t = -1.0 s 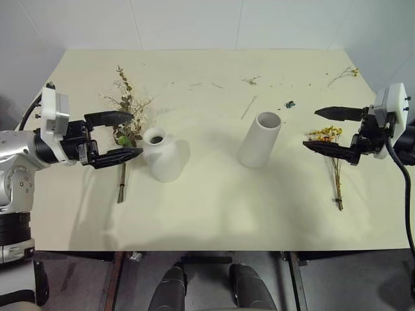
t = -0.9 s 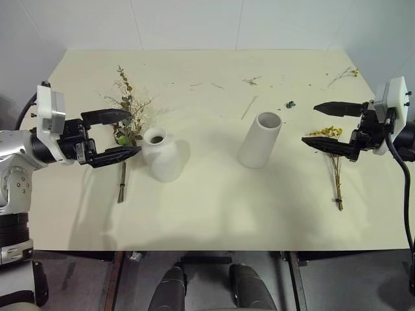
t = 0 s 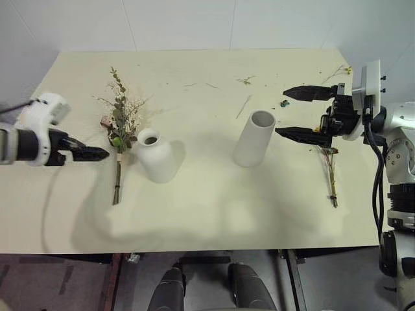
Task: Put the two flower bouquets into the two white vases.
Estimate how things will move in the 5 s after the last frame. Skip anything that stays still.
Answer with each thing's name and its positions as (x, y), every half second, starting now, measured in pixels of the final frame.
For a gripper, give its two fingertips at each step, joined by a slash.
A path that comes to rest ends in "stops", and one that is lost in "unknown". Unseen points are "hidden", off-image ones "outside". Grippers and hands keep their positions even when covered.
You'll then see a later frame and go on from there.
pink rose bouquet with greenery: (120, 128) (120, 128) (120, 127) (117, 101) (105, 36) (113, 21) (115, 31) (123, 55) (118, 92) (112, 94) (151, 78)
left gripper: (106, 152)/(109, 155) (125, 170)/(127, 173) (121, 173)/(123, 175) (118, 147)/(120, 149) (131, 86)/(135, 89) (147, 81)/(151, 85) (149, 103)/(153, 107) (146, 107)/(157, 118) (125, 116)/(144, 144) (119, 147)/(122, 181) (155, 115)/(167, 155)
right gripper: (283, 93)/(275, 130) (281, 87)/(274, 127) (280, 87)/(275, 130) (280, 95)/(276, 136) (286, 90)/(277, 129) (290, 88)/(278, 126) (292, 89)/(278, 126) (293, 88)/(278, 123) (304, 87)/(286, 119) (349, 99)/(327, 120) (360, 145)/(340, 160)

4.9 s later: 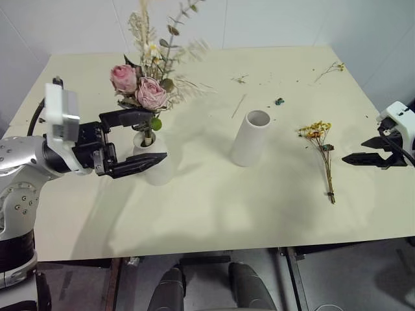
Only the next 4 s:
yellow flower bouquet: (323, 154) (323, 154) (318, 151) (314, 149) (310, 75) (284, 34) (269, 63) (248, 98) (247, 98)
left gripper: (155, 114)/(167, 154) (154, 119)/(168, 158) (155, 116)/(169, 156) (156, 114)/(170, 155) (151, 103)/(170, 140) (157, 99)/(176, 134) (159, 101)/(179, 137) (145, 108)/(164, 147) (111, 138)/(125, 173)
right gripper: (361, 144)/(342, 159) (353, 149)/(334, 163) (340, 154)/(328, 163) (326, 159)/(322, 163) (315, 78)/(311, 82) (281, 50)/(276, 54) (274, 83)/(266, 91) (298, 91)/(277, 115) (311, 119)/(300, 150)

